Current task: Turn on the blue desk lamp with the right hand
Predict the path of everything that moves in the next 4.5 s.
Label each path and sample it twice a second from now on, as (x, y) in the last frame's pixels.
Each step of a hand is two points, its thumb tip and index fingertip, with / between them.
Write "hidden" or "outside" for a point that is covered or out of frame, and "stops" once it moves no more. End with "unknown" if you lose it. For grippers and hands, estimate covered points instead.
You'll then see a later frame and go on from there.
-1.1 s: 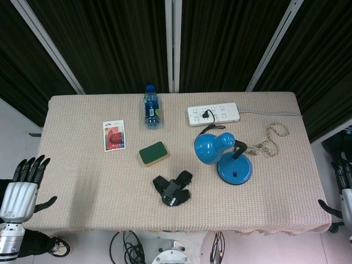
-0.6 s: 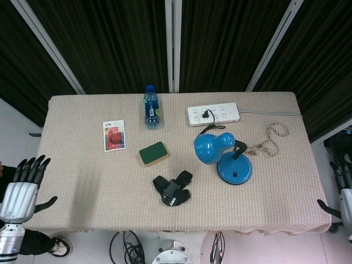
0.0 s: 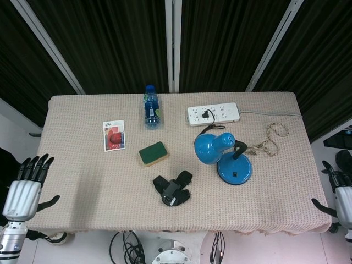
left robot hand: (59, 196)/(53, 158) (59, 197)/(53, 159) (58, 198)/(51, 160) (56, 198)/(49, 160) (54, 198)/(46, 160) stops
right robot hand: (312, 200)/(323, 161) (295, 197)/(297, 165) (274, 192)/(266, 168) (257, 190)/(246, 170) (250, 192)/(237, 173) (248, 194)/(234, 174) (248, 195)/(234, 175) (248, 195)/(234, 175) (249, 196)/(235, 176) (252, 196)/(238, 177)
human hand: outside (6, 128)/(15, 128) (3, 143)/(9, 150) outside outside outside outside outside outside outside

